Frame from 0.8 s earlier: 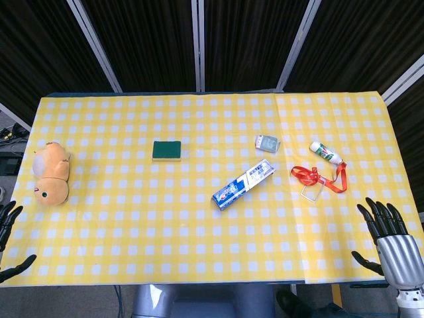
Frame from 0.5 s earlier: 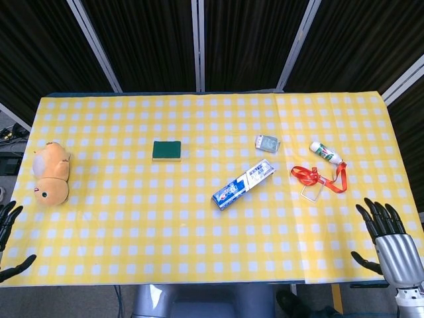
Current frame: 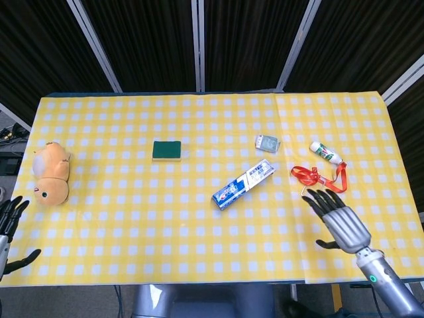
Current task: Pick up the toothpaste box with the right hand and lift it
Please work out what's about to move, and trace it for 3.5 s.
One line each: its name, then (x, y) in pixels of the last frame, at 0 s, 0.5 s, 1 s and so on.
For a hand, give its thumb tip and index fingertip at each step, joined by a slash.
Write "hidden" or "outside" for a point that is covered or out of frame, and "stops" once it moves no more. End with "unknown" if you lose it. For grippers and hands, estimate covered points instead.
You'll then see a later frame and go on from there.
blue and white toothpaste box: (243, 185) (243, 185) (243, 185) (240, 184) (231, 180) (235, 166) (240, 159) (250, 170)
blue and white toothpaste tube: hidden hidden hidden hidden hidden (252, 189) (252, 240) (205, 232)
right robot hand: (317, 241)/(303, 197) (262, 211)/(237, 178) (257, 201)/(231, 173) (246, 195)/(231, 172) (232, 191)/(226, 169) (233, 178)/(240, 159) (241, 175)/(253, 156) (253, 182)/(246, 159)

